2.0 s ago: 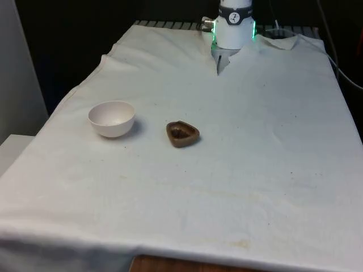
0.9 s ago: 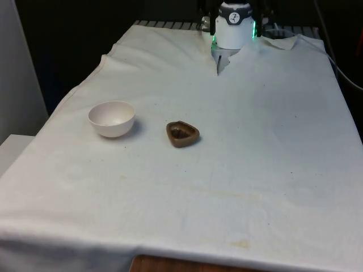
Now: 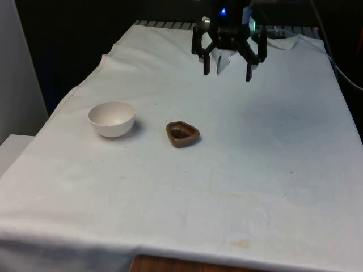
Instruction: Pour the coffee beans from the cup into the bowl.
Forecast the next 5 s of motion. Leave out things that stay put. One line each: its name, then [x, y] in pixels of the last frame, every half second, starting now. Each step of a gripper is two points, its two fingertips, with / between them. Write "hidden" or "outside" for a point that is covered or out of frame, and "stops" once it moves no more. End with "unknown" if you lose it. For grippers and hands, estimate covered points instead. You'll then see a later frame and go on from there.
black two-finger gripper: [206, 74]/[248, 80] [197, 86]/[237, 94] [192, 103]/[228, 113] [186, 113]/[220, 125] [182, 122]/[214, 135] [180, 128]/[209, 143] [177, 133]/[204, 149] [175, 135]/[201, 152] [175, 135]/[200, 152] [178, 133]/[204, 150] [178, 134]/[204, 151]

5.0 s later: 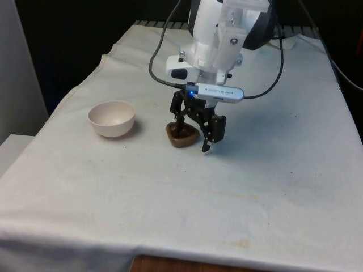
brown wooden cup: [183, 134] [182, 135] [181, 135] [180, 135] [178, 130] [175, 123] [169, 113] [159, 101] [148, 90] [139, 85] [133, 84]
black two-finger gripper: [178, 134]/[204, 151] [182, 137]/[200, 150] [185, 140]/[196, 148] [187, 142]/[192, 146] [186, 136]/[190, 141] [183, 130]/[188, 134] [178, 119]/[183, 123] [168, 108]/[174, 111] [157, 97]/[162, 100] [147, 90]/[152, 93] [139, 88]/[144, 90]

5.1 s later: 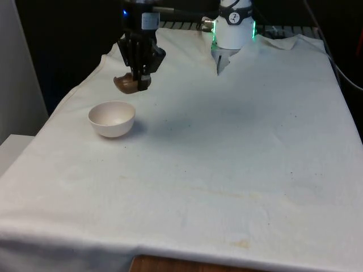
brown wooden cup: [132, 83] [130, 83] [128, 83] [125, 85] [121, 86] [118, 87] [115, 87] [113, 87] [110, 86] [108, 85] [107, 83]
black two-finger gripper: [138, 87]/[143, 90] [135, 87]/[140, 88] [132, 85]/[137, 86] [129, 86]/[133, 87] [125, 87]/[129, 88] [121, 87]/[125, 88] [118, 85]/[121, 85] [115, 83]/[119, 83] [113, 81]/[116, 80] [111, 79]/[114, 78] [109, 75]/[113, 73]

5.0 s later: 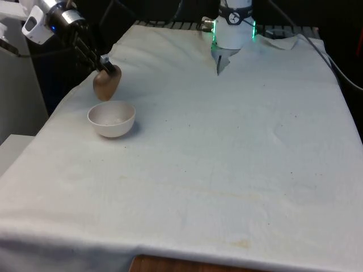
brown wooden cup: [107, 83] [108, 80] [112, 78] [114, 75] [114, 72] [113, 69] [111, 66] [110, 64] [112, 65] [116, 66] [123, 66]
black two-finger gripper: [109, 75]/[113, 73] [110, 70]/[114, 67] [113, 67]/[117, 64] [115, 63]/[119, 59] [114, 59]/[118, 55] [112, 55]/[116, 51] [109, 51]/[113, 47] [108, 49]/[111, 45] [109, 50]/[113, 46] [114, 51]/[117, 47] [122, 51]/[126, 47]

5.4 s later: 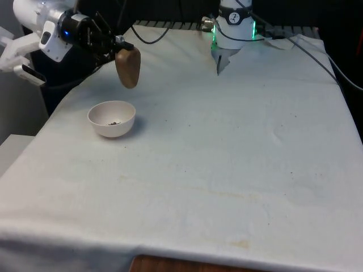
brown wooden cup: [128, 66] [131, 65] [134, 67] [138, 70] [144, 75] [150, 81] [154, 87] [159, 92] [164, 98] [168, 103] [174, 106]
black two-finger gripper: [128, 52]/[132, 48] [132, 51]/[136, 46] [136, 53]/[140, 48] [141, 57]/[145, 53] [149, 63]/[153, 59] [156, 70]/[160, 67] [161, 76]/[166, 73] [167, 83]/[172, 79] [172, 89]/[178, 85] [177, 94]/[183, 90] [184, 98]/[189, 94]

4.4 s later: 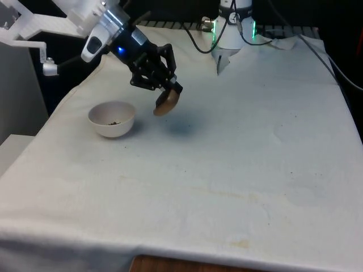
brown wooden cup: [167, 102] [173, 105] [178, 111] [181, 116] [183, 119] [188, 122] [192, 120] [193, 118] [190, 119] [188, 122] [189, 124]
black two-finger gripper: [176, 94]/[181, 90] [182, 98]/[188, 94] [187, 104]/[193, 100] [191, 110]/[197, 107] [194, 114]/[201, 111] [200, 117]/[206, 114] [204, 115]/[211, 112] [206, 113]/[213, 111] [203, 115]/[210, 113] [202, 119]/[209, 117] [203, 122]/[210, 120]

